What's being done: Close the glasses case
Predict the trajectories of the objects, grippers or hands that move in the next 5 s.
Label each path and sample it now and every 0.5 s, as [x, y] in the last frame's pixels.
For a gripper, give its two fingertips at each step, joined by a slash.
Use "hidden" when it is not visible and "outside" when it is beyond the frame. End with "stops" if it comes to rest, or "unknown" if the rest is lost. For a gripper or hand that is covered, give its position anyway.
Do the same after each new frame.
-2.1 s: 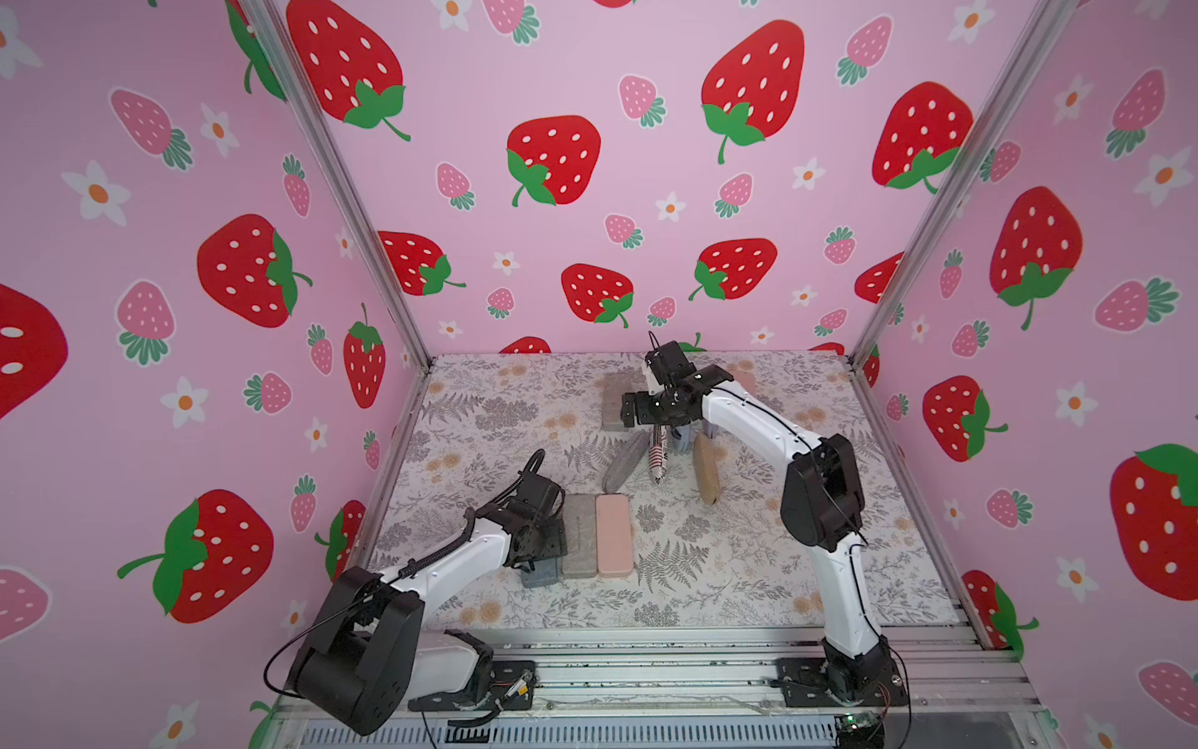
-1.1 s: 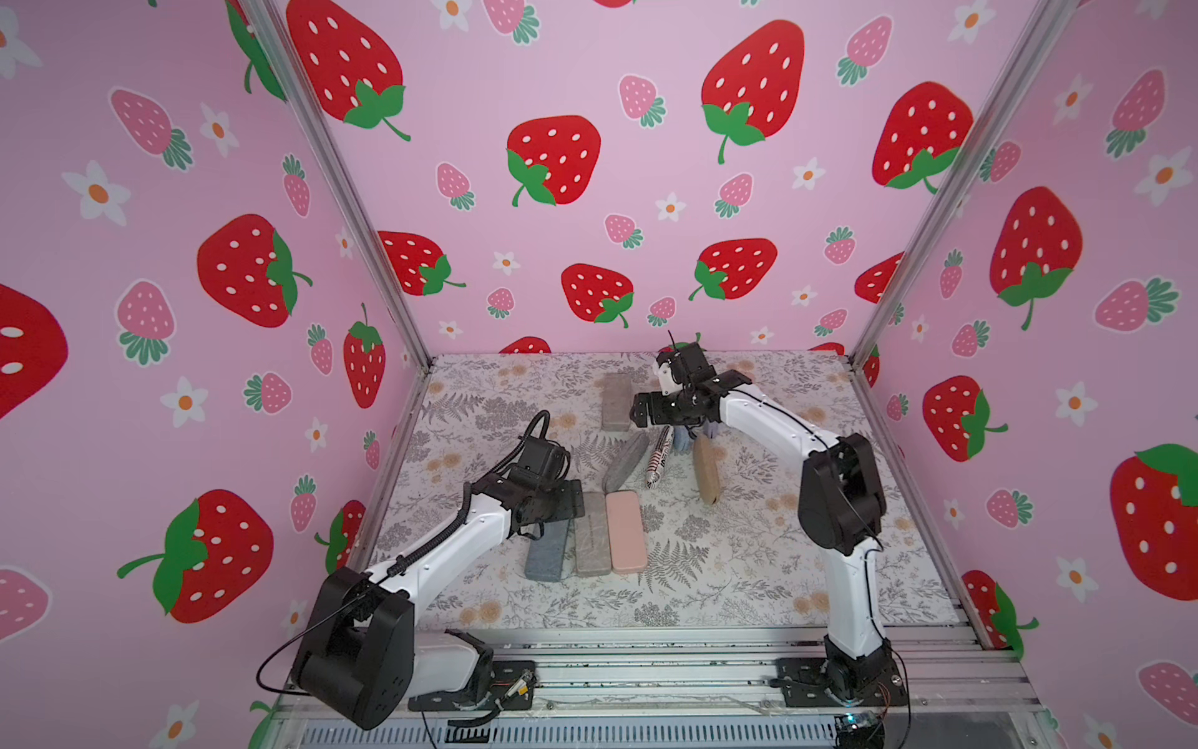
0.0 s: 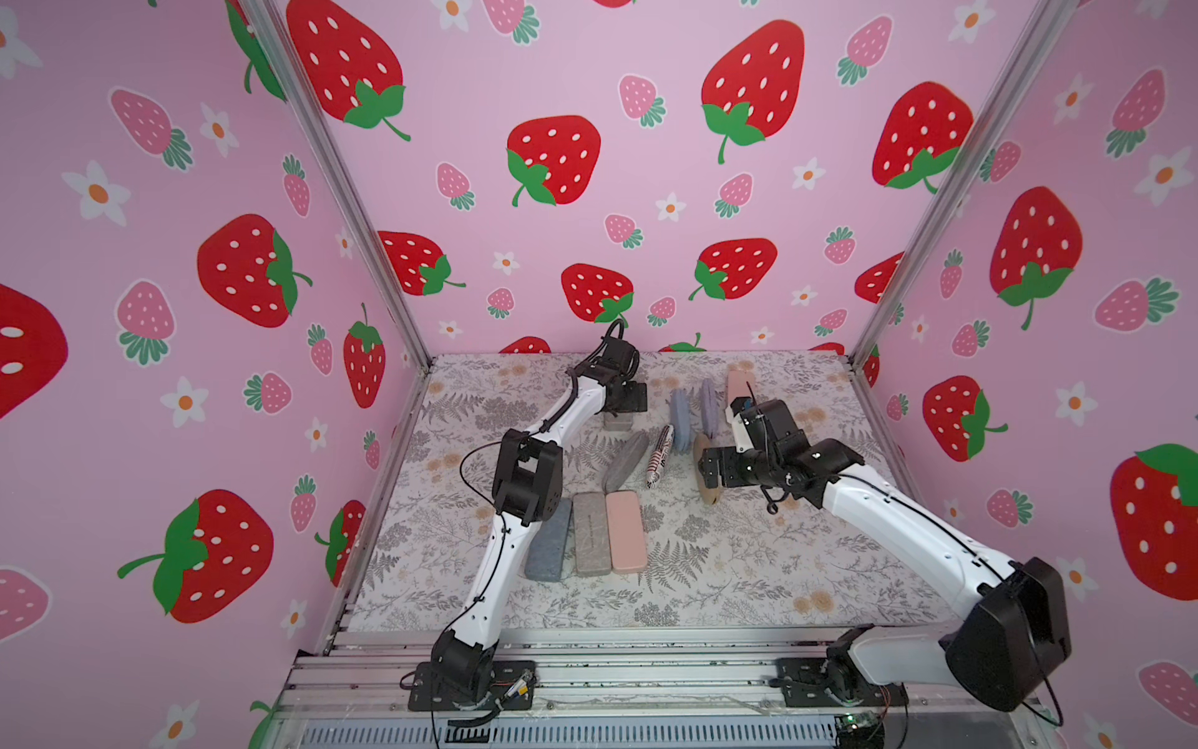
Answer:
gray rectangular glasses case: [618, 401] [618, 401] [618, 401] [618, 402] [604, 405] [584, 408] [565, 412] [547, 445] [534, 471] [524, 492] [514, 512]
pink rectangular glasses case: [743, 395] [743, 395] [743, 395] [743, 395] [743, 395] [743, 395] [743, 395] [743, 395] [743, 397] [742, 421] [730, 462]
left gripper: [610, 414]/[642, 412] [607, 415]/[638, 415] [606, 416]/[636, 416] [605, 417]/[635, 417] [590, 422]/[620, 421] [570, 428]/[601, 426] [550, 434]/[582, 430] [532, 469]/[567, 466] [519, 495]/[555, 490] [508, 517]/[545, 511] [497, 537]/[534, 531]
right gripper: [706, 487]/[704, 455] [701, 490]/[699, 459] [699, 492]/[697, 462] [702, 465]/[702, 436] [710, 443]/[718, 423] [719, 426]/[736, 419] [728, 409]/[755, 414] [724, 407]/[755, 414] [725, 409]/[755, 416] [727, 432]/[757, 439] [713, 472]/[747, 481]

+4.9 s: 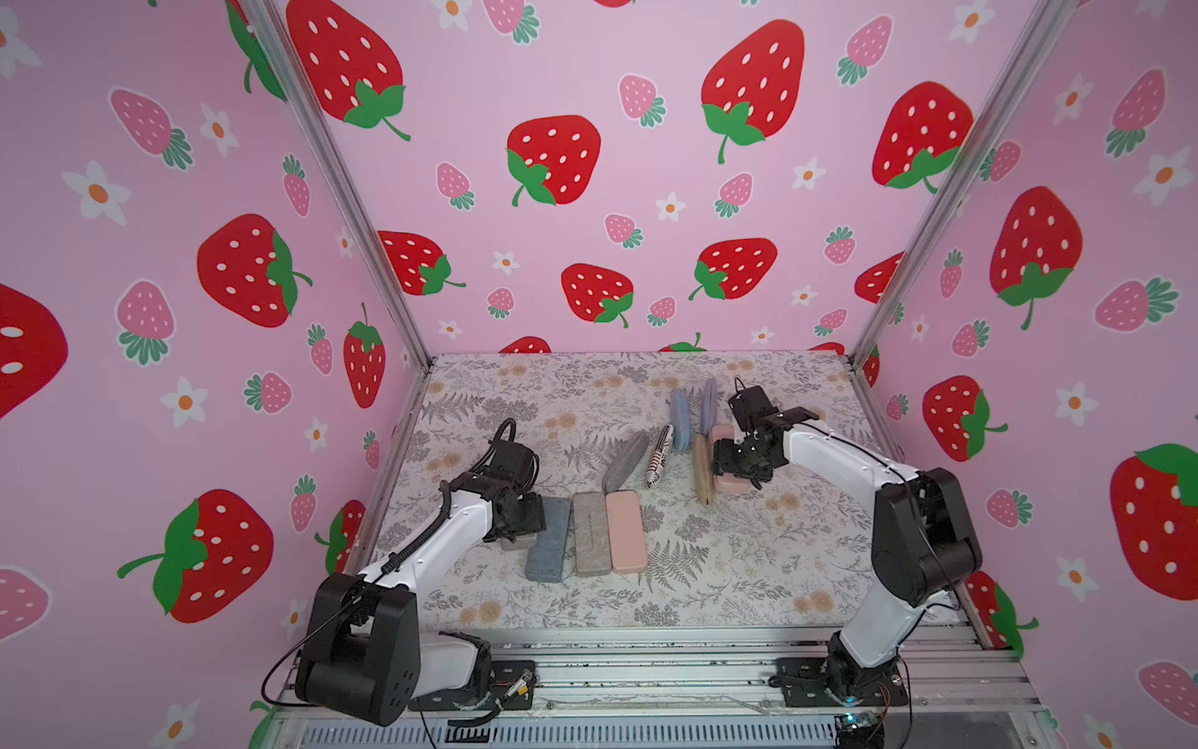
blue rectangular glasses case: [548, 537] [548, 537] [556, 539] [597, 541] [631, 538] [647, 536] stops
gray rectangular glasses case: [592, 532] [592, 532] [592, 532] [631, 532] [664, 531] [680, 530] stops
pink rectangular glasses case: [625, 530] [625, 530] [625, 530] [665, 528] [697, 528] [714, 529] stops
gray rectangular glasses case: [515, 511] [507, 519] [518, 526] [562, 528] [596, 524] [613, 524] stops
pink rectangular glasses case: [730, 459] [726, 483] [734, 502] [736, 521] [748, 524] [763, 527] stops
left gripper: [498, 536]/[535, 530] [490, 545]/[528, 539] [500, 552]/[537, 547] [543, 552]/[578, 551] [578, 546]/[614, 546] [596, 544]/[631, 544] [603, 551]/[638, 551] [599, 560]/[637, 560] [594, 560]/[636, 560] [590, 558]/[636, 556] [570, 559]/[603, 552]
right gripper: [713, 468]/[747, 477] [711, 500]/[745, 504] [717, 521]/[752, 524] [719, 537]/[754, 541] [729, 540]/[765, 542] [744, 542]/[781, 546] [748, 544]/[787, 548] [745, 544]/[784, 548] [742, 541]/[783, 545] [741, 537]/[784, 543] [764, 525]/[790, 535]

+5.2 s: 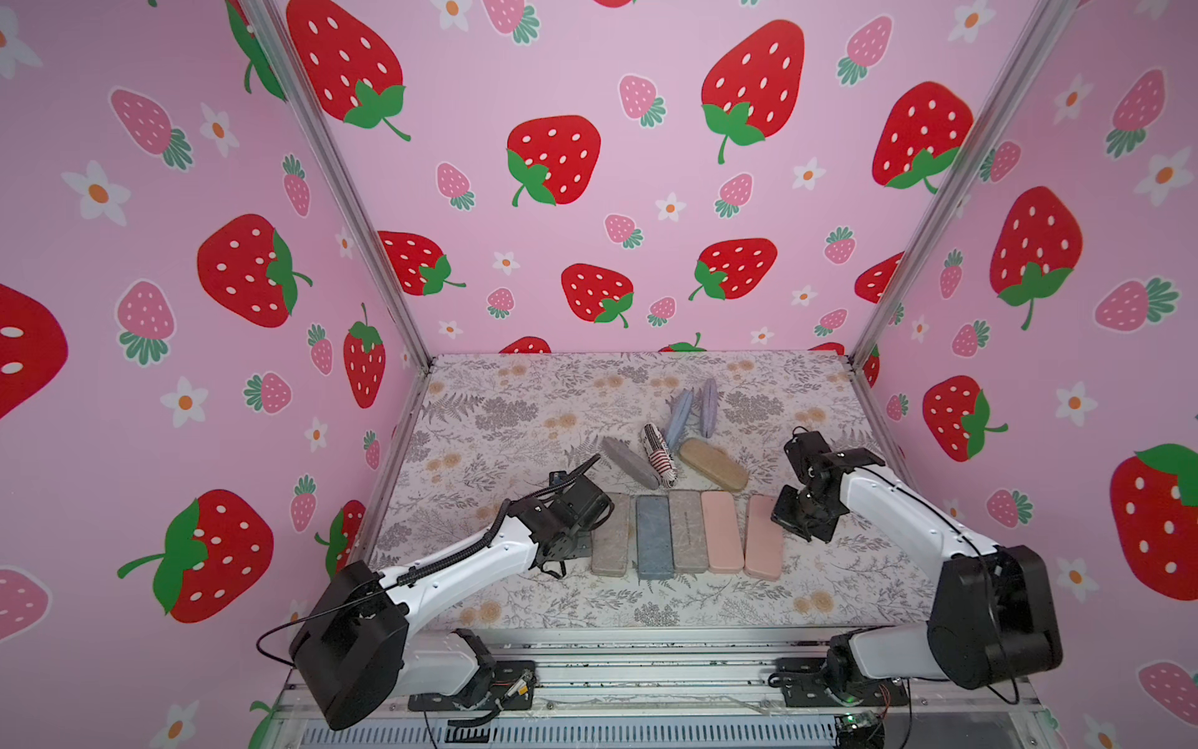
left gripper: [562, 560]/[590, 551] [578, 564]/[592, 556] [591, 556]/[603, 549] [596, 555]/[607, 548] [591, 538]/[605, 531] [610, 489]/[627, 483] [629, 467]/[649, 461] [628, 466]/[648, 459] [623, 461]/[638, 453] [618, 459]/[632, 450] [614, 458]/[626, 448]
right gripper: [773, 521]/[792, 532] [771, 526]/[790, 537] [765, 522]/[783, 534] [763, 518]/[782, 529] [759, 486]/[776, 496] [746, 468]/[760, 477] [739, 472]/[754, 480] [739, 475]/[754, 482] [738, 477]/[753, 485] [718, 470]/[732, 477] [693, 461]/[707, 468]

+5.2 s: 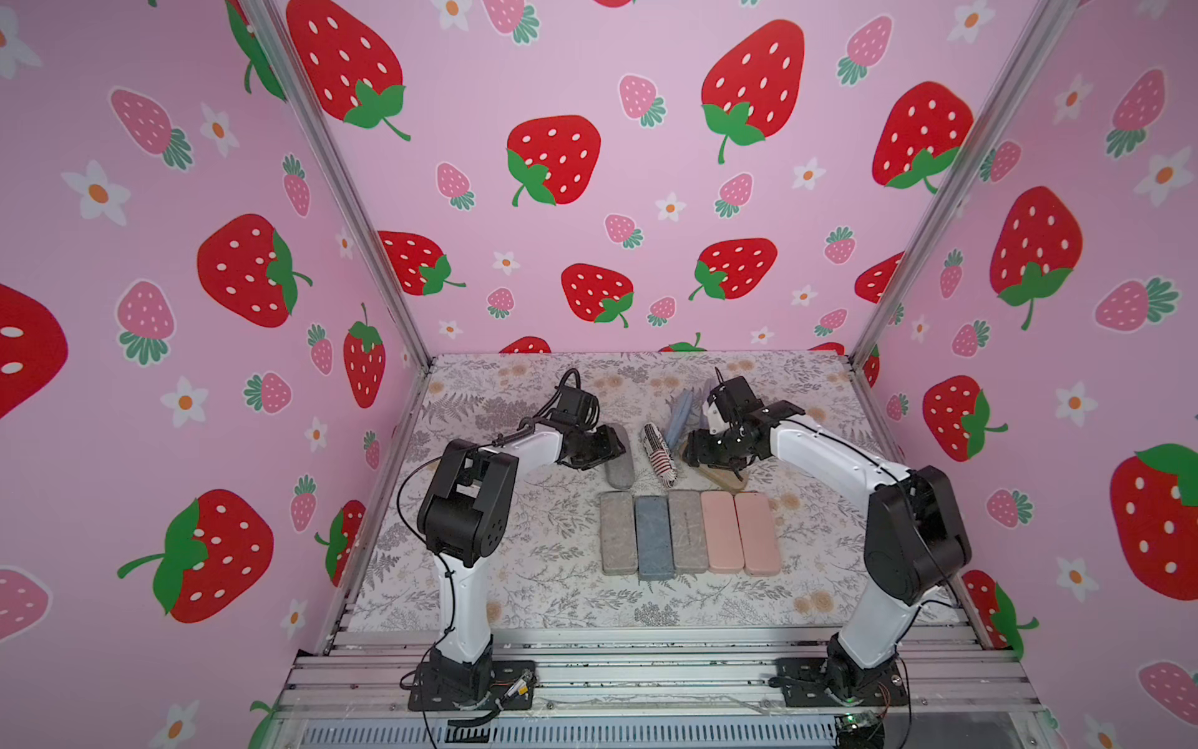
left gripper: [612, 457]/[623, 448] [603, 459]/[615, 449] [594, 460]/[605, 450] [590, 463]/[601, 455] stops
right gripper: [683, 457]/[696, 464] [663, 452]/[678, 461] [650, 452]/[667, 461] [649, 456]/[665, 463] [637, 458]/[655, 466] [636, 462]/[656, 469] [648, 458]/[665, 468] [663, 451]/[676, 464] [677, 453]/[691, 468] [692, 455]/[706, 471] [694, 451]/[711, 464]

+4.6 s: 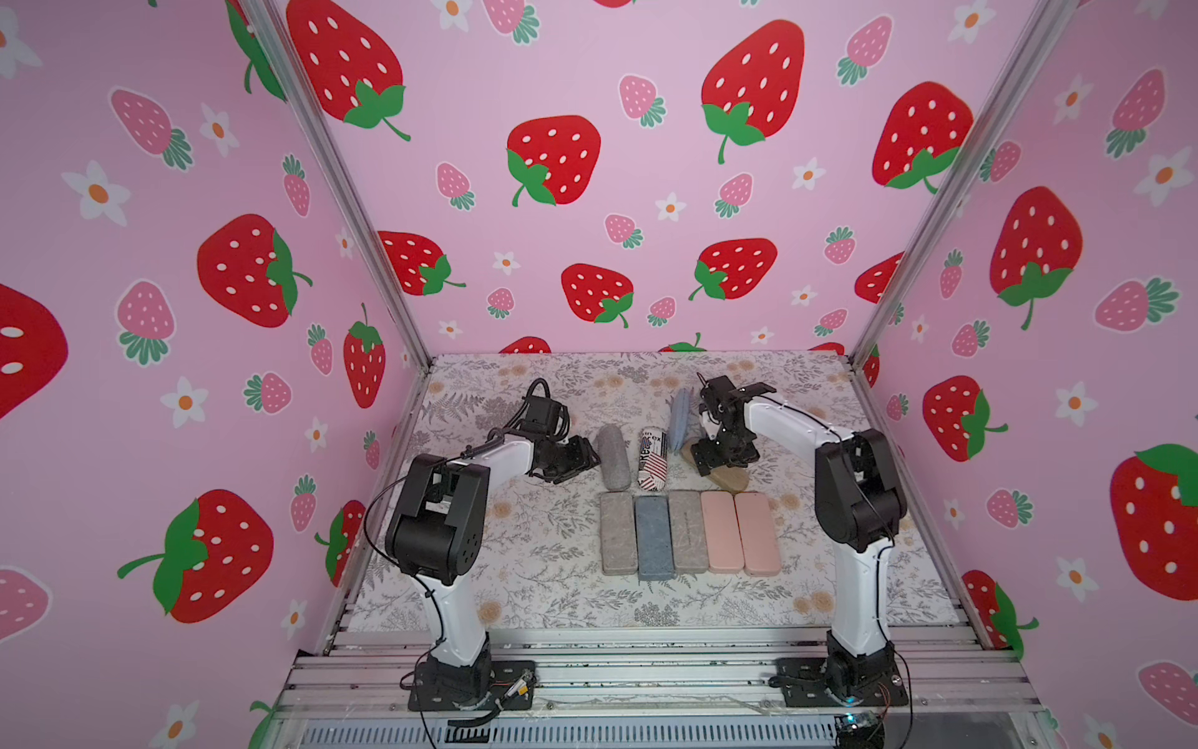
tan oval glasses case: [717, 464] [713, 461] [708, 451] [699, 455] stops
lavender oval glasses case: [708, 408] [708, 408] hidden hidden hidden [709, 408] [712, 407] [716, 417] [719, 430] [723, 444] [723, 452]
right gripper: [694, 455]/[709, 472] [694, 449]/[711, 463] [691, 442]/[717, 448] [685, 445]/[711, 451] [680, 448]/[709, 453] [685, 425]/[714, 432] [702, 406]/[724, 412] [709, 415]/[729, 421] [713, 430]/[732, 436] [717, 446]/[736, 451] [717, 456]/[738, 463]

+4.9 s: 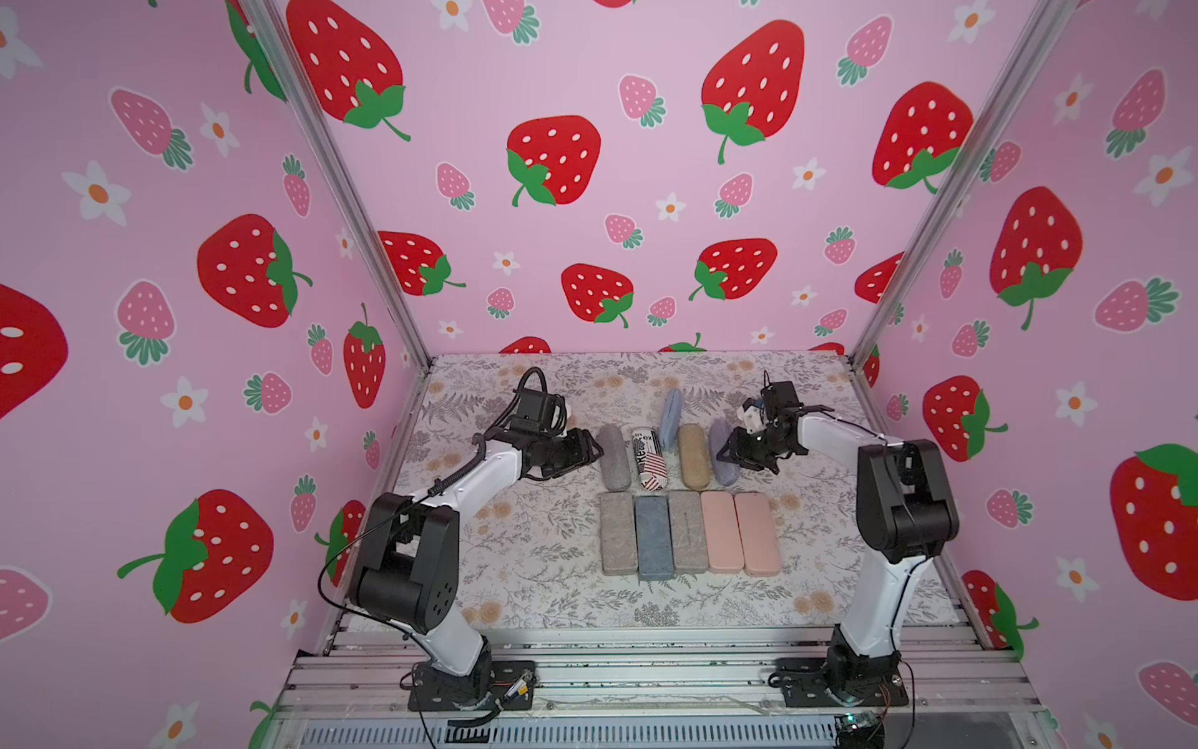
light blue oval glasses case: [670, 419] [670, 419] [670, 419] [670, 419] [669, 420] [666, 416] [659, 404] [652, 392] [590, 403] [580, 457] [584, 461]
left gripper: [590, 461]/[603, 451] [600, 458]/[613, 447] [615, 442]/[628, 431] [643, 424]/[659, 415] [657, 422]/[678, 417] [654, 424]/[677, 420] [648, 418]/[669, 411] [641, 411]/[662, 402] [580, 425]/[601, 412] [571, 474]/[590, 463] [575, 479]/[595, 468]

